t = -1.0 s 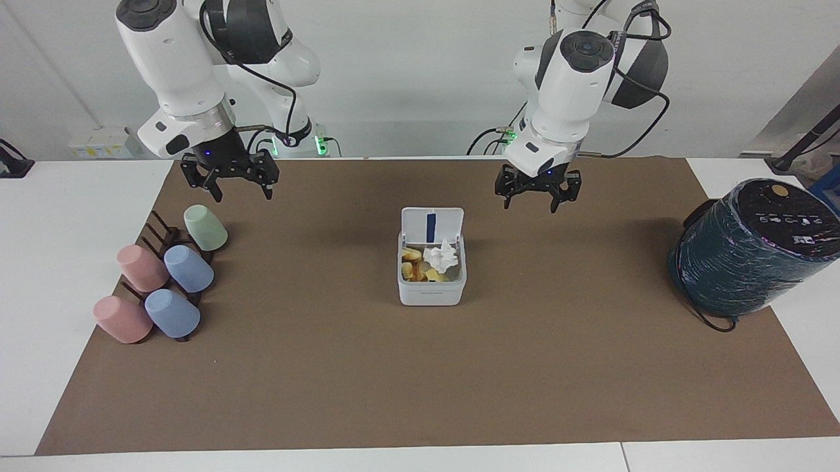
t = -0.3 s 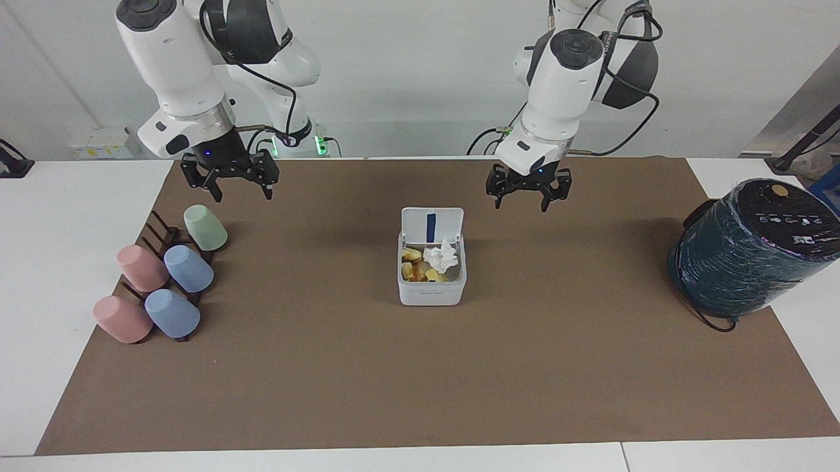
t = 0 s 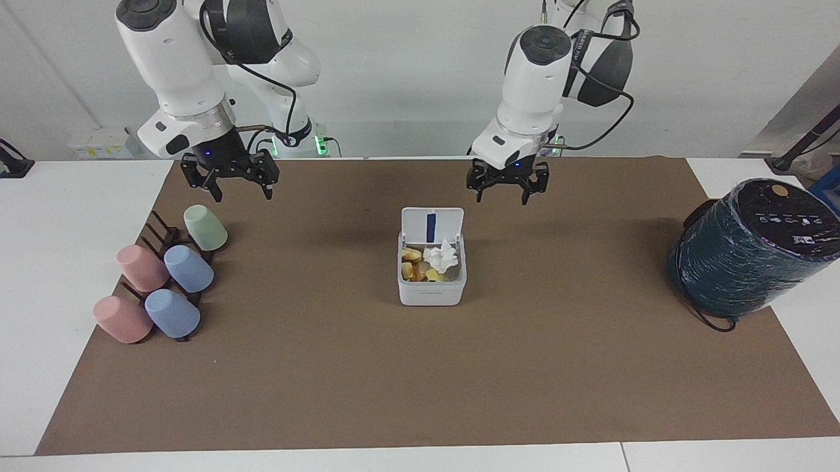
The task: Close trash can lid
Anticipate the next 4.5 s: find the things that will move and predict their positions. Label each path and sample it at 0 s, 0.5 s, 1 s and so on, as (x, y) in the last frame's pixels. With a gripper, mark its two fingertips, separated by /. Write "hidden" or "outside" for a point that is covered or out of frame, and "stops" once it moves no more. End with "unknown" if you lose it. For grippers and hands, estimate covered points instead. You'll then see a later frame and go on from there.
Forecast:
white trash can lid: (432, 224) (432, 224) (432, 224) (432, 235) (432, 246) (432, 252) stops
right gripper: (478, 202)/(524, 205) (432, 183)/(460, 183) (443, 211)/(447, 211) (437, 238)/(442, 238) (430, 248)/(435, 248) (422, 258)/(426, 259) (422, 262)/(426, 264) (440, 262)/(444, 264) (507, 263)/(512, 264) (591, 250)/(603, 249)

